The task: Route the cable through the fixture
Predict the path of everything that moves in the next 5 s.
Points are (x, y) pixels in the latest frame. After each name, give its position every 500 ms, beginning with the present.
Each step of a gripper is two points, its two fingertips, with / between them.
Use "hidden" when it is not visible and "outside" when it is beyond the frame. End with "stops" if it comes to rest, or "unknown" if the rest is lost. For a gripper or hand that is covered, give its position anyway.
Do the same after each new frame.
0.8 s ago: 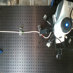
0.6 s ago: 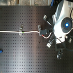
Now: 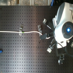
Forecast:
robot's right gripper: (54, 35)/(54, 34) (53, 35)/(53, 34) (53, 34)/(53, 33) (52, 34)/(52, 33) (52, 36)/(51, 35) (52, 36)/(52, 35) (53, 36)/(53, 36) (51, 36)/(51, 35) (51, 36)/(52, 35) (52, 36)/(52, 35) (52, 36)/(52, 35)

